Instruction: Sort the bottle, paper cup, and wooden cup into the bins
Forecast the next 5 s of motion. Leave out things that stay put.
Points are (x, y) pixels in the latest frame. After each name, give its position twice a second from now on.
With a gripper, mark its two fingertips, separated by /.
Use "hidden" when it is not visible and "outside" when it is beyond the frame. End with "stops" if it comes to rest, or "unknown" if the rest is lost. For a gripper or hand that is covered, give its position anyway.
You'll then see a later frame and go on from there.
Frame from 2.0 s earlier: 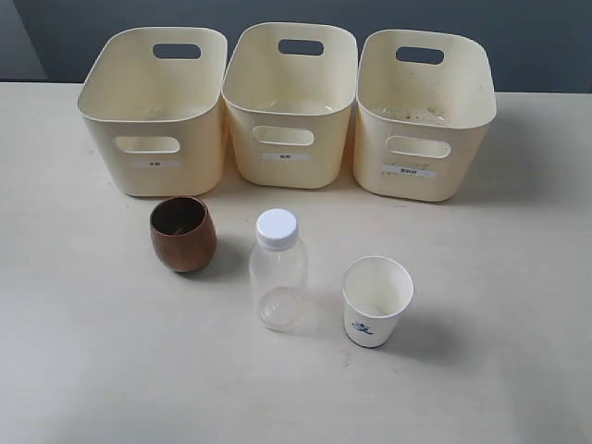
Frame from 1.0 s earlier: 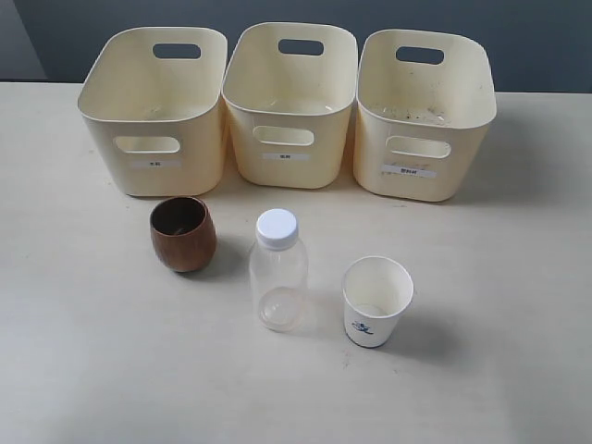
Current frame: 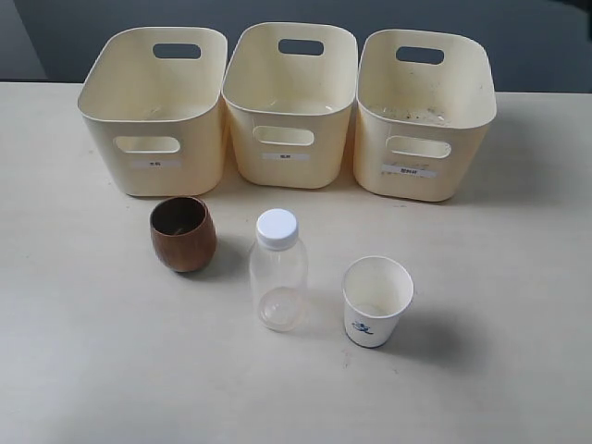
clear plastic bottle with white cap: (278, 270) (278, 270) (278, 270) (278, 270) (278, 270) (279, 270) (282, 263) (287, 147) (389, 66) (416, 64) (402, 109)
robot's right gripper: outside (303, 157)/(306, 151) (266, 204)/(295, 159) (263, 229)/(291, 187) (256, 246)/(282, 200) (259, 246)/(284, 203) (264, 239)/(281, 208) (276, 133)/(297, 93) outside (385, 53)/(413, 20) (370, 93)/(393, 64)

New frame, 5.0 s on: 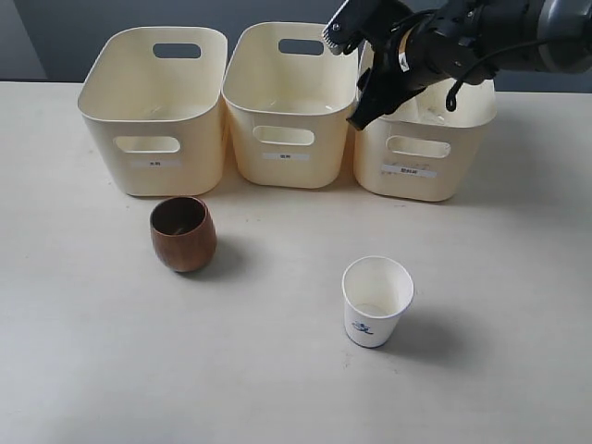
clear plastic bottle with white cap: (402, 109) (402, 116) (402, 118) (402, 118) (399, 123) (412, 138) (413, 146) hidden hidden hidden hidden
robot's right gripper: (370, 93)/(393, 64) (371, 101)/(395, 73) (371, 106)/(394, 78) (371, 107)/(394, 78) (373, 85)/(401, 52) (397, 36)/outside (466, 99)/(498, 56) (340, 205)/(359, 157) (338, 279)/(352, 227) (383, 338)/(392, 284) (379, 355)/(385, 302)

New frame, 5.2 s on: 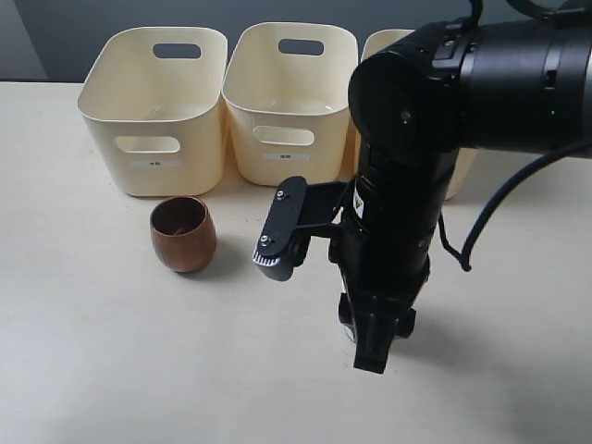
white paper cup: (376, 301) (378, 300) (372, 286) (344, 182) (312, 56) (304, 50) (302, 75) (301, 99) (291, 113) (280, 121) (279, 121)
robot's right gripper: (369, 351)/(374, 299) (366, 353)/(369, 304) (374, 326)/(374, 325) (314, 153)/(314, 152) (305, 40)/(306, 39) (300, 46)/(300, 45) (301, 89)/(301, 88) (293, 113)/(293, 112) (292, 119)/(294, 114) (293, 123)/(299, 109) (270, 40)/(279, 23)

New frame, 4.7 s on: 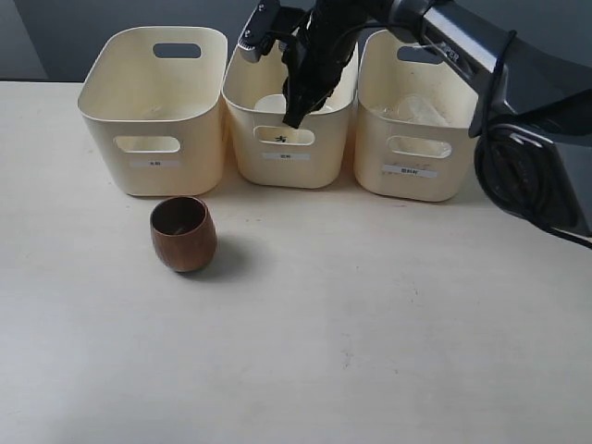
brown wooden cup: (183, 234) (183, 234) (183, 234) (183, 234) (183, 235) (179, 219) (167, 167) (153, 103) (144, 55) (158, 75) (174, 87)
robot's right gripper: (292, 117)/(298, 102) (244, 11)/outside (199, 165)/(201, 142) (190, 254)/(189, 211) (177, 255)/(174, 211) (191, 260)/(191, 254) (136, 150)/(136, 144) (104, 15)/(106, 9) (136, 79)/(139, 75) (144, 95)/(147, 92) (166, 109)/(169, 106)

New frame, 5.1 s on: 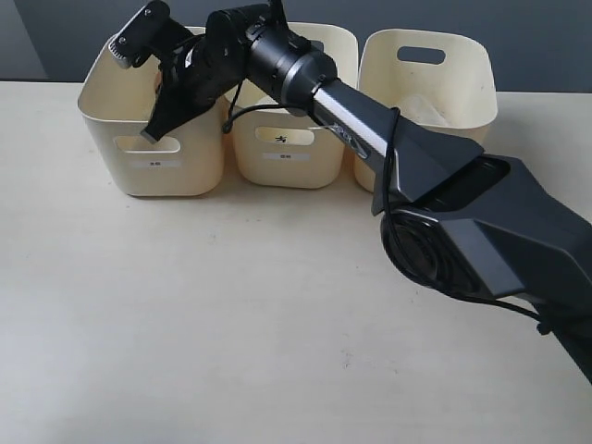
brown wooden cup: (178, 89) (179, 91) (154, 125) (196, 99) stops
robot's right gripper: (166, 109)/(169, 106) (167, 111)/(170, 108) (160, 114)/(174, 97) (154, 100)/(169, 83) (143, 52)/(153, 40) (122, 12)/(122, 12) outside stops

